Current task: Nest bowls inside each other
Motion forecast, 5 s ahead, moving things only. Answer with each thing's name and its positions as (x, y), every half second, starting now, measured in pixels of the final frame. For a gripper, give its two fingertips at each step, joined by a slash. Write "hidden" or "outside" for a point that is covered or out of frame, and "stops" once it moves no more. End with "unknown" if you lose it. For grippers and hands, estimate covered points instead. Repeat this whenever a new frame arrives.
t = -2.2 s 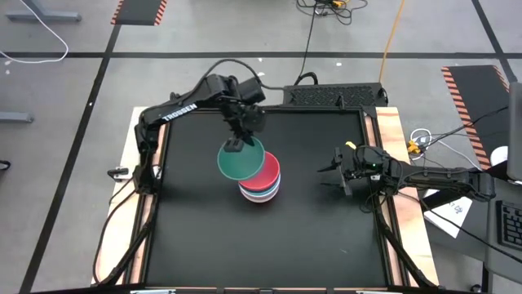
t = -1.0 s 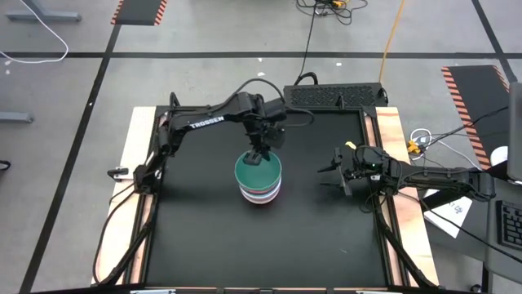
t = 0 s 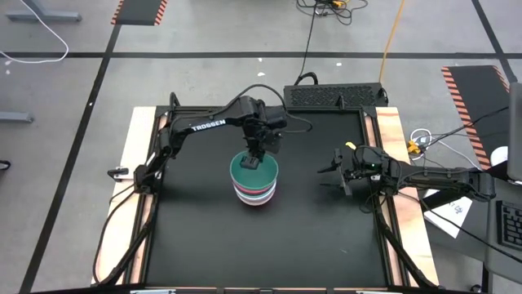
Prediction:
green bowl: (254, 170) (257, 174) (259, 171) (261, 166) (265, 157) (261, 161) (259, 168) stops
red bowl: (254, 175) (257, 178) (260, 174) (262, 169) (265, 160) (261, 166) (259, 172) stops
dark teal bowl: (254, 177) (257, 180) (260, 176) (262, 171) (265, 164) (261, 170) (258, 175) stops
light blue bowl: (254, 180) (257, 182) (260, 179) (262, 174) (265, 167) (262, 174) (258, 179) stops
pink bowl: (255, 184) (257, 186) (260, 183) (262, 178) (265, 171) (262, 178) (258, 185) stops
white bowl: (255, 188) (257, 191) (260, 187) (262, 182) (265, 176) (262, 183) (258, 190) stops
left gripper: (262, 162)/(265, 159) (266, 164)/(269, 162) (266, 164)/(270, 161) (266, 162)/(271, 159) (271, 156)/(274, 153) (267, 150)/(271, 147) (266, 157)/(269, 154) (264, 161)/(270, 156) (262, 162)/(271, 155) (258, 163)/(268, 152) (251, 165)/(259, 148)

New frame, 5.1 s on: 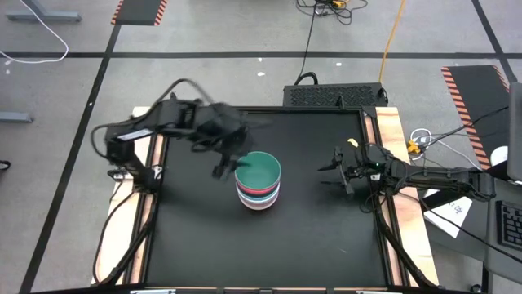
left gripper: (250, 166)/(257, 147) (251, 174)/(259, 156) (252, 182)/(262, 165) (231, 185)/(249, 173) (217, 187)/(226, 172) (209, 184)/(213, 175) (209, 183)/(209, 181) (206, 188)/(207, 186) (206, 188)/(207, 185) (208, 173)/(208, 171) (209, 166)/(209, 164)
right gripper: (317, 170)/(321, 182) (318, 170)/(321, 182) (318, 169)/(321, 181) (318, 170)/(321, 182) (318, 166)/(320, 177) (318, 161)/(318, 167) (319, 162)/(319, 164) (320, 167)/(320, 169) (322, 170)/(322, 171) (323, 153)/(323, 155) (322, 152)/(322, 153)

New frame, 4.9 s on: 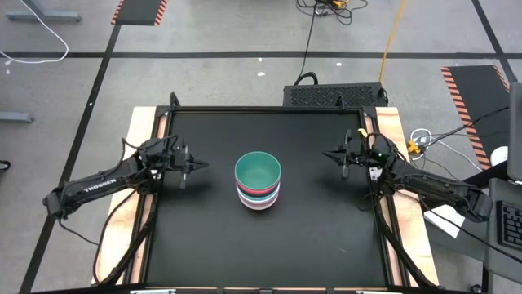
left gripper: (209, 166)/(209, 164) (208, 169)/(208, 167) (208, 178)/(208, 175) (208, 183)/(209, 181) (205, 184)/(206, 182) (201, 186)/(202, 183) (197, 187)/(198, 185) (192, 189)/(193, 187) (190, 189)/(190, 187) (195, 183)/(196, 180) (199, 177)/(199, 176)
right gripper: (322, 152)/(322, 154) (320, 155)/(320, 156) (316, 169)/(316, 170) (318, 169)/(318, 170) (327, 175)/(328, 177) (335, 180)/(336, 182) (335, 180)/(336, 182) (335, 180)/(336, 182) (335, 179)/(336, 181) (334, 175)/(335, 177) (331, 172)/(331, 174)

